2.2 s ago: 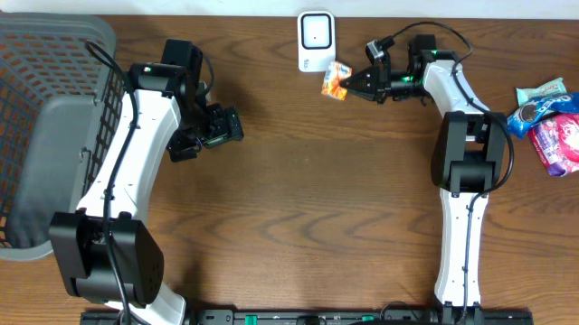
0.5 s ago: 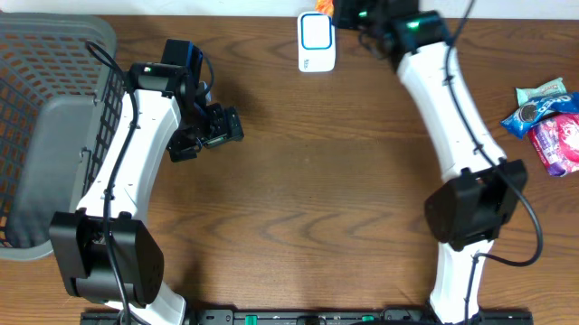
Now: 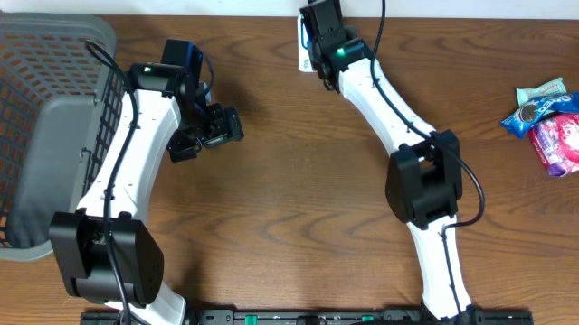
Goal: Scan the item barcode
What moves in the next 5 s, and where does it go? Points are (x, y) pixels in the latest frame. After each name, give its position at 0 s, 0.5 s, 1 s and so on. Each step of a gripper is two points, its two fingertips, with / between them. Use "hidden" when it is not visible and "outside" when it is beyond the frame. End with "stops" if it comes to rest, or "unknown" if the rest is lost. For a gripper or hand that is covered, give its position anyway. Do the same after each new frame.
robot's right gripper: (336, 41)/(336, 41) (372, 45)/(372, 45) (537, 78)/(537, 78) (555, 98)/outside (531, 95)/(572, 122) (526, 74)/(577, 107) (459, 135)/(515, 158) (447, 216)/(504, 235) (446, 215)/(503, 233) (412, 210)/(463, 204) (403, 197)/(453, 184)

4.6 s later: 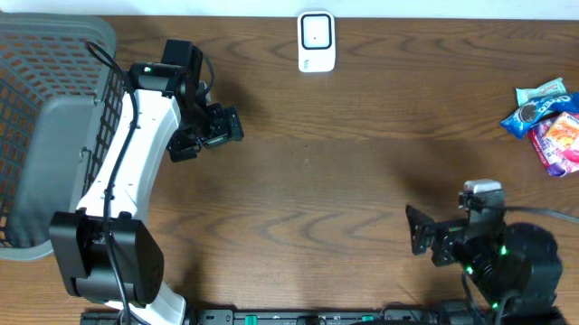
robot's left gripper: (198, 151)/(240, 138) (198, 151)/(240, 138) (198, 151)/(240, 138) (198, 151)/(240, 138) (198, 151)/(240, 138) (198, 151)/(240, 138) (198, 151)/(240, 138) (198, 151)/(240, 138) (198, 151)/(240, 138) (188, 161)/(232, 149) (183, 178)/(228, 177)
robot's right gripper: (408, 204)/(459, 194) (402, 195)/(452, 181) (398, 187)/(447, 173) (400, 187)/(448, 176) (405, 187)/(454, 181) (409, 186)/(459, 181) stops

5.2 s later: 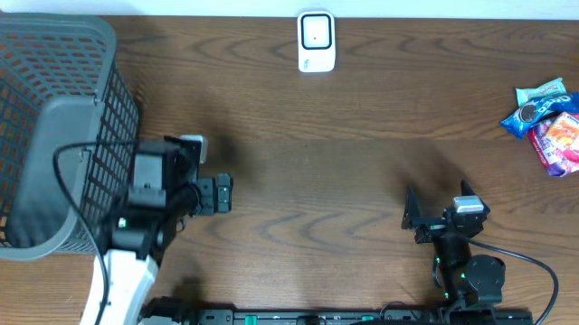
robot's left gripper: (188, 176)/(232, 182) (191, 186)/(234, 198) (180, 190)/(225, 201) (162, 181)/(210, 188) (158, 180)/(206, 187) (145, 184)/(194, 184) stops

